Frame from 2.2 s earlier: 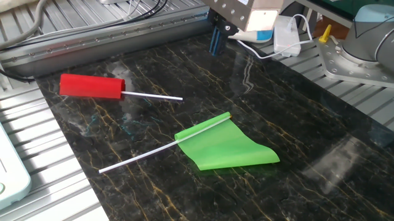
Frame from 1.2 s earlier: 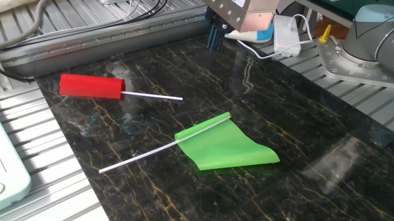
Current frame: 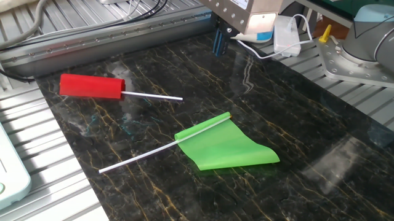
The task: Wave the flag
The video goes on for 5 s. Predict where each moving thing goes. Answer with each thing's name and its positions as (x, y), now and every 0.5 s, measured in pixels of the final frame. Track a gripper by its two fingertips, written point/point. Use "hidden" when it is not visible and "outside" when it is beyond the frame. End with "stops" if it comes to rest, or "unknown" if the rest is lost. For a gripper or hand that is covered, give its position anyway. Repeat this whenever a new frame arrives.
gripper: (221, 48)/(219, 46) (223, 47)/(221, 46) (225, 48)/(223, 46) (226, 49)/(224, 48) (221, 50)/(219, 48) (220, 51)/(218, 50) (216, 51)/(214, 49) (206, 51)/(204, 50) stops

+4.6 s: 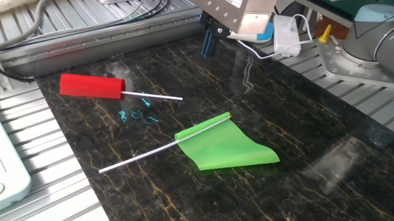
gripper: (209, 50)/(206, 48) (204, 53)/(202, 51) (175, 72)/(173, 70) (160, 108)/(159, 106) (167, 134)/(165, 132) (170, 144)/(169, 141) (169, 145)/(167, 142) (172, 148)/(166, 141) (172, 146)/(167, 140) (174, 146)/(169, 139) (175, 146)/(171, 139)

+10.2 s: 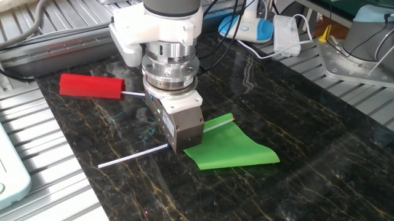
green flag on white stick: (213, 144) (213, 144) (213, 143) (213, 142) (213, 140) (216, 135) (219, 129) (219, 124) (219, 119) (214, 110) (212, 110)
gripper: (176, 143)/(174, 141) (176, 144)/(174, 142) (175, 141)/(173, 138) (175, 132)/(173, 130) (180, 122)/(178, 120) (190, 108)/(188, 106) (201, 94)/(199, 92) (213, 76)/(211, 74) (214, 62)/(212, 60) (215, 54)/(213, 52) (212, 54)/(210, 52)

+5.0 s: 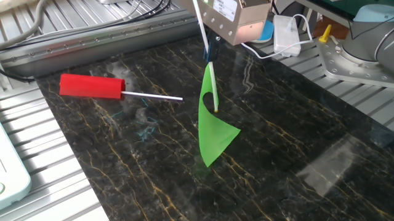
green flag on white stick: (212, 110) (211, 111) (206, 110) (203, 108) (202, 97) (211, 66) (186, 51) (162, 36) (197, 45) (240, 60) (237, 69)
gripper: (212, 54)/(210, 52) (207, 54)/(204, 52) (199, 55)/(197, 53) (200, 54)/(197, 52) (199, 44)/(197, 42) outside outside outside outside outside outside

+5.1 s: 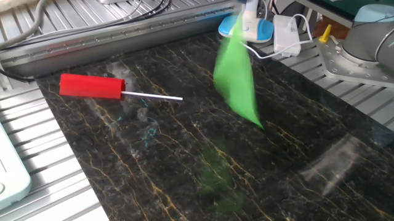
green flag on white stick: (236, 71) (143, 21) (174, 68) (265, 74) (221, 61) (177, 49) (207, 59) (306, 64) (364, 66) (372, 111) (355, 185)
gripper: outside outside outside outside outside outside (238, 0)/outside outside outside outside outside

